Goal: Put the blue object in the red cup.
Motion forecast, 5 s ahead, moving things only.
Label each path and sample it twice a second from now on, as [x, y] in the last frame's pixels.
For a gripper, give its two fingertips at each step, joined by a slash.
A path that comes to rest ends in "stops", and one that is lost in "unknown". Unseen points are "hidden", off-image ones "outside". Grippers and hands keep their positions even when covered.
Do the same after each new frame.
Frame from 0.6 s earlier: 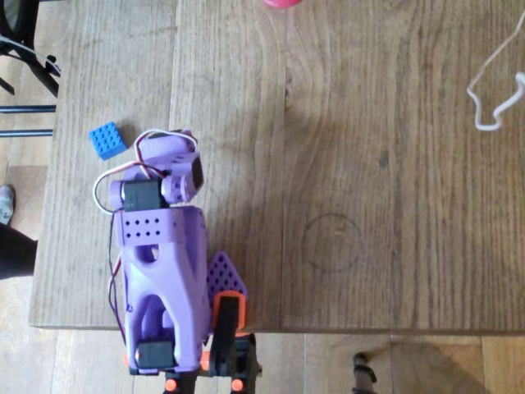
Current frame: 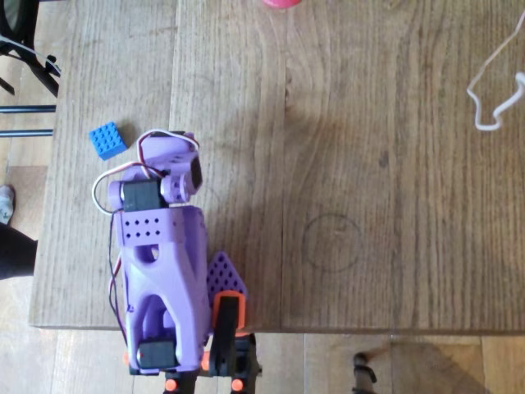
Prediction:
blue toy brick: [107, 140] [107, 140] [107, 140] [107, 140] [107, 140] [107, 140] [107, 140] [110, 146] [113, 106] [113, 36] hidden
purple robot gripper: [181, 200]/[171, 200] [152, 166]/[141, 169] [122, 131]/[110, 137] [96, 105]/[82, 116] [86, 112]/[65, 140] [91, 122]/[72, 154] [97, 129]/[79, 161] [105, 134]/[88, 161] [113, 95]/[94, 113] [120, 30]/[94, 43] outside

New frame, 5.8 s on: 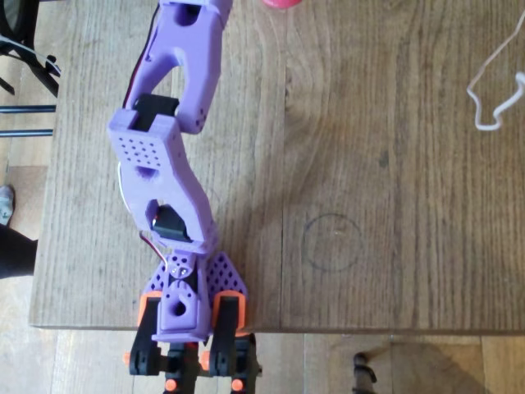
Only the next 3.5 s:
purple robot gripper: outside outside outside [128, 20]/[112, 24] [147, 97]/[134, 100] [165, 159]/[154, 161] [174, 177]/[163, 179] [183, 196]/[173, 196]

